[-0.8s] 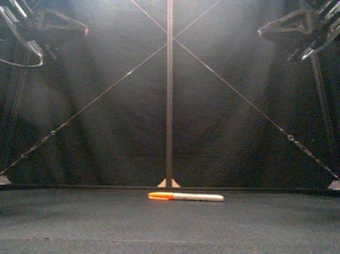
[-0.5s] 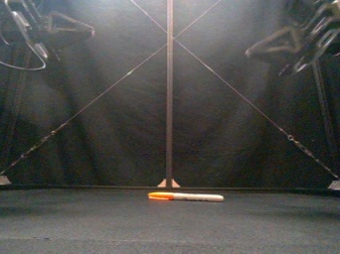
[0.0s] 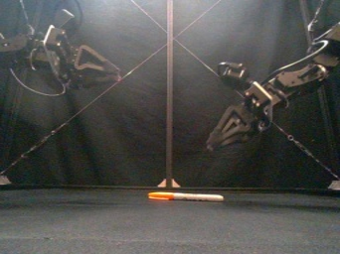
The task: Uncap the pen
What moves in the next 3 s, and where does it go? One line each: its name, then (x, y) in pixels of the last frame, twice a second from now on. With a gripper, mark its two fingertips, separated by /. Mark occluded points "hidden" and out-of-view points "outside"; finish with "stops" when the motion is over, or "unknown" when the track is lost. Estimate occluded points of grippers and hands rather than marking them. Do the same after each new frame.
marker pen with orange cap: (185, 197) (185, 196) (185, 196) (174, 176) (167, 162) (167, 158) (168, 158)
robot's left gripper: (110, 76)/(107, 66) (113, 100)/(111, 86) (119, 121)/(117, 110) (128, 134)/(125, 125) (128, 151)/(124, 144) (130, 151)/(127, 147) (128, 152)/(126, 148)
robot's right gripper: (211, 127)/(211, 134) (198, 179)/(201, 182) (197, 178)/(198, 180) (184, 150)/(184, 152) (182, 146)/(182, 149) (181, 144)/(182, 147) (186, 146)/(186, 149)

